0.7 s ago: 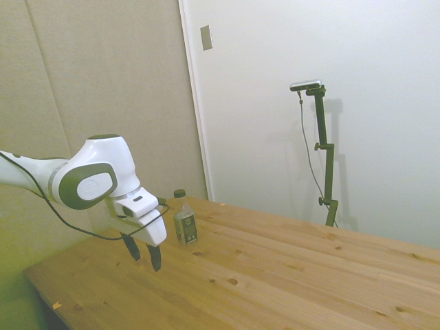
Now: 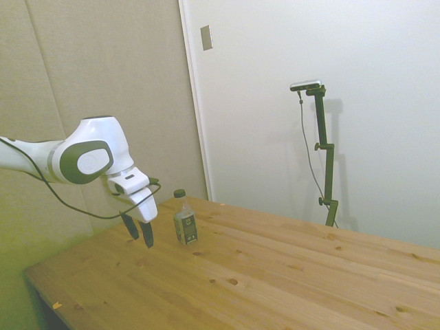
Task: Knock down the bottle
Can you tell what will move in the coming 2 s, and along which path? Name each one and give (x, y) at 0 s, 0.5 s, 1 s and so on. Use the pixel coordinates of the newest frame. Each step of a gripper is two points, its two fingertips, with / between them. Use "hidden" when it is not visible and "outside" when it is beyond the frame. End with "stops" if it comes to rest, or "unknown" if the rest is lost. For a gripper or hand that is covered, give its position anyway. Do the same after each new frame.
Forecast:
robot gripper: (136, 239)/(150, 247) (151, 221)/(158, 225) (164, 213)/(169, 216) (176, 206)/(179, 207) (184, 201)/(186, 201)

